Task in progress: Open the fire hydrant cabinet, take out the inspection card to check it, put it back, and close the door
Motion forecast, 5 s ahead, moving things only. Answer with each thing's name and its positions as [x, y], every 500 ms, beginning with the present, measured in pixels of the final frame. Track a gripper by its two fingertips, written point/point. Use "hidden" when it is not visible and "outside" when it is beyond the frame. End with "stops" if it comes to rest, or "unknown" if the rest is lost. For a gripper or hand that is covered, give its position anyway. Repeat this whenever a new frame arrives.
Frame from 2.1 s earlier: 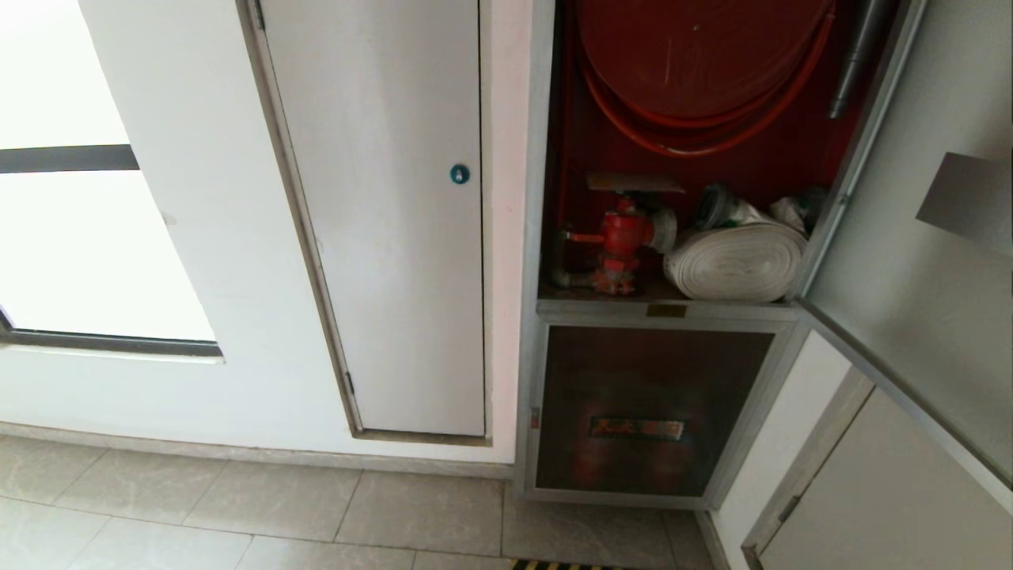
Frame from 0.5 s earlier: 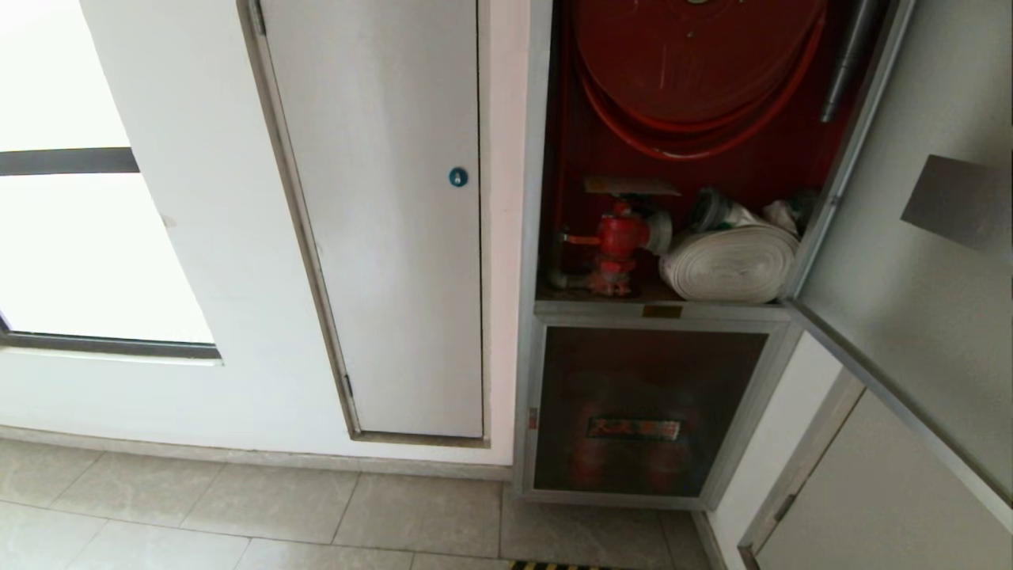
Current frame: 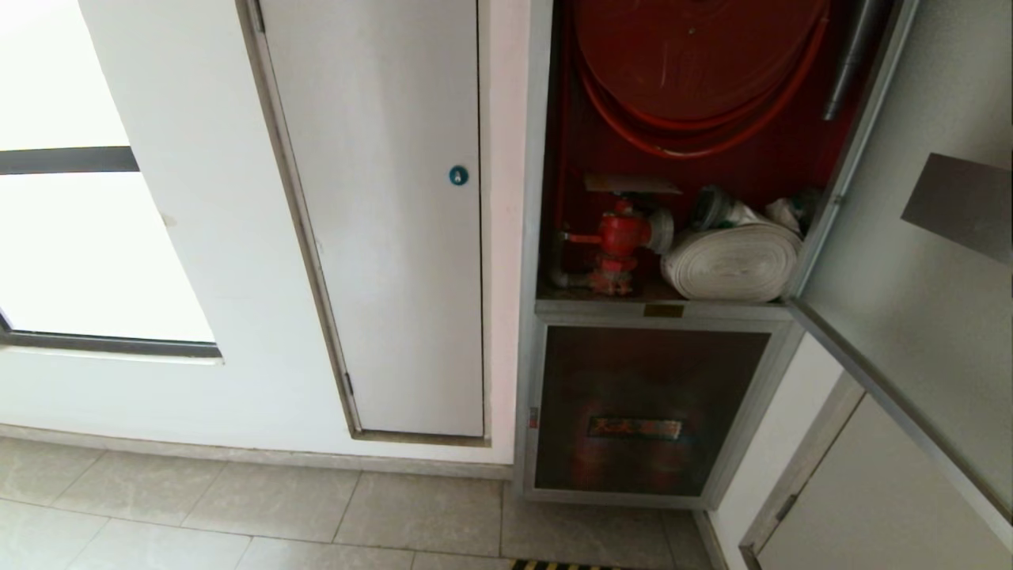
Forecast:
metal-framed glass cabinet door: [929, 231] [929, 245] [929, 250] [928, 254] [928, 258] [928, 258] [928, 258] [910, 251] [873, 236] [834, 219] [768, 172]
black robot gripper: outside outside outside outside outside outside outside outside outside [898, 192]/[902, 184] [759, 178]/[764, 170]

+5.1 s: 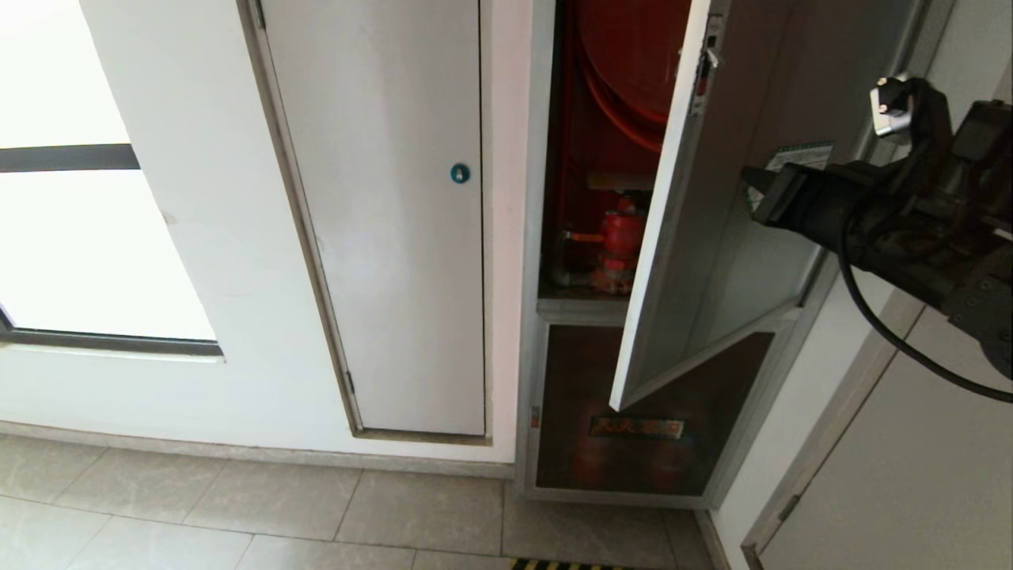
metal-framed glass cabinet door: [760, 166] [748, 165] [751, 169] [763, 177] [780, 187] [793, 201] stops
black robot gripper: [741, 176]/[745, 168] [677, 192]/[680, 184] [639, 202]/[643, 195] [624, 203]/[627, 197] [621, 203]/[624, 196] [626, 201]/[629, 194] outside outside [684, 14]/[687, 6] [629, 34]/[631, 26] [605, 53]/[607, 45]

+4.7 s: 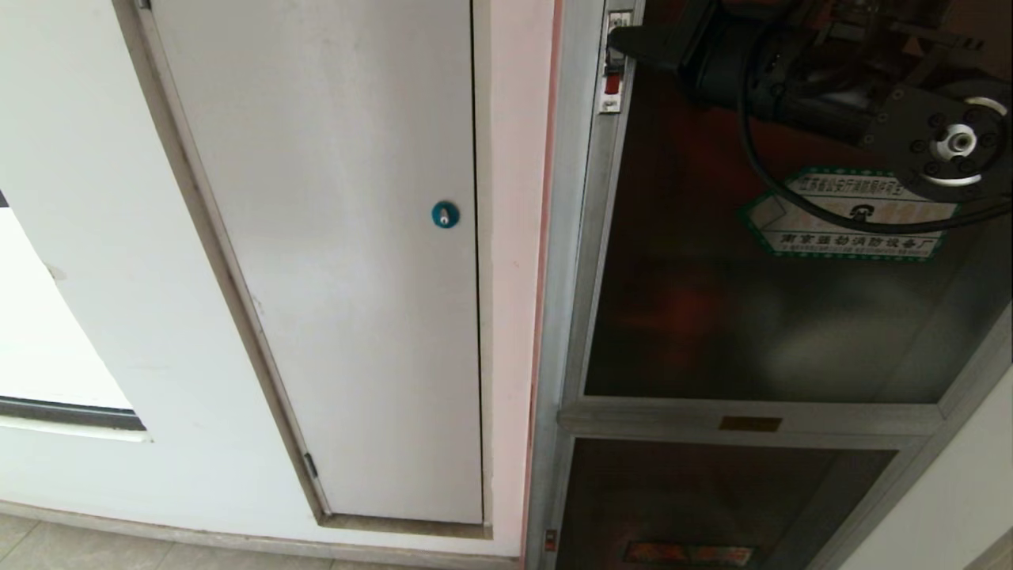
black robot gripper: [608, 41]/[609, 33] [604, 58]/[605, 52] [606, 70]/[608, 63] [614, 77]/[616, 69] [618, 70]/[620, 62] [630, 40]/[632, 32] [627, 39]/[628, 31] [613, 52]/[615, 44] [615, 58]/[617, 51] [618, 65]/[619, 57] [619, 69]/[620, 61]

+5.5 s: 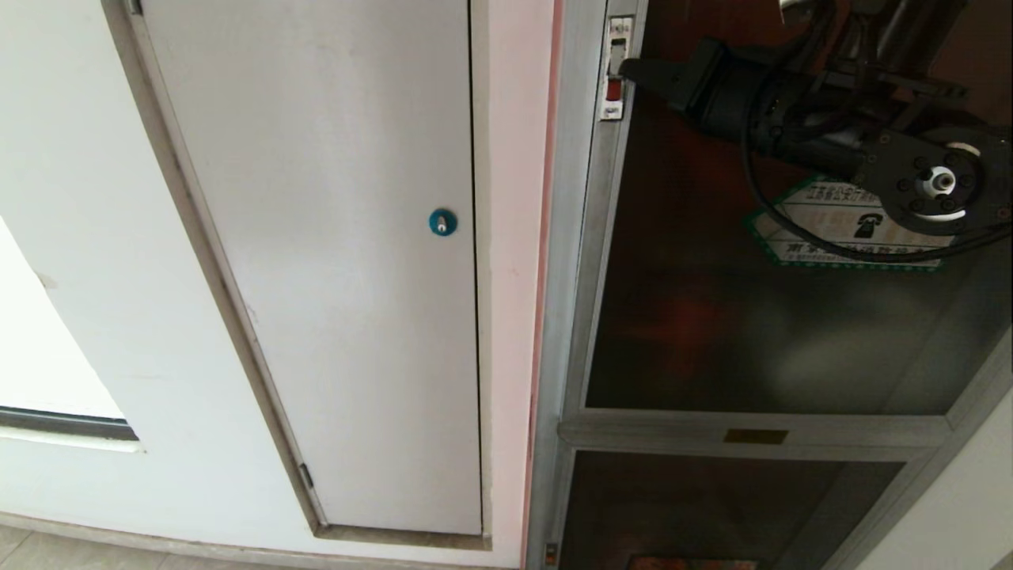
black robot gripper: [619, 71]/[620, 63] [613, 73]/[614, 65] [601, 97]/[602, 89] [590, 122]/[592, 114] [604, 124]/[606, 116] [657, 103]/[659, 95] [671, 30]/[673, 23] [646, 11]/[649, 7] [636, 34]/[639, 29] [627, 57]/[628, 50] [636, 43]/[638, 35]

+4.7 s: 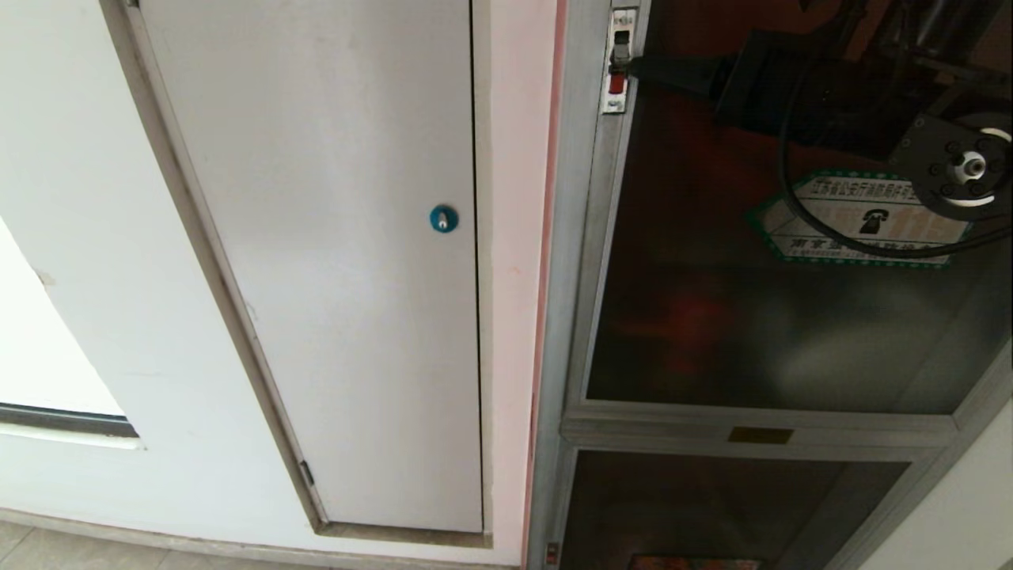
black robot gripper: [622, 68]/[624, 60] [636, 31]/[638, 23] [633, 22]/[635, 14] [625, 40]/[627, 32] [617, 61]/[619, 53] [613, 68]/[614, 60] [611, 71]/[612, 63] [609, 80]/[611, 72] [615, 103]/[616, 95] [653, 102]/[654, 95] [723, 45]/[726, 40]

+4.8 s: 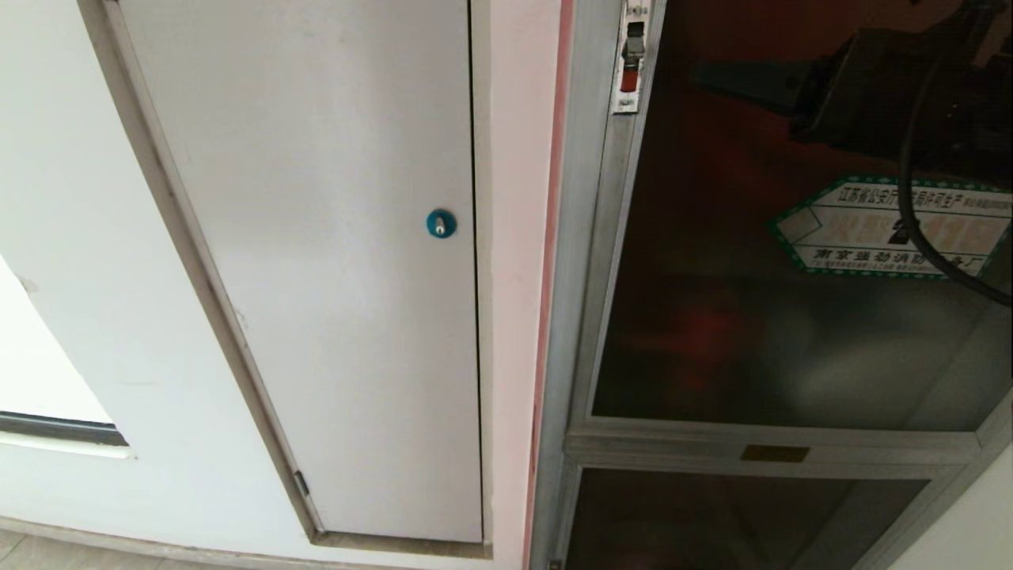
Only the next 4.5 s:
black robot gripper: [692, 78]/[693, 70] [756, 2]/[761, 0] [636, 3]/[639, 0] [629, 33]/[632, 27] [623, 55]/[625, 48] [619, 67]/[620, 59] [620, 69]/[622, 61] stops

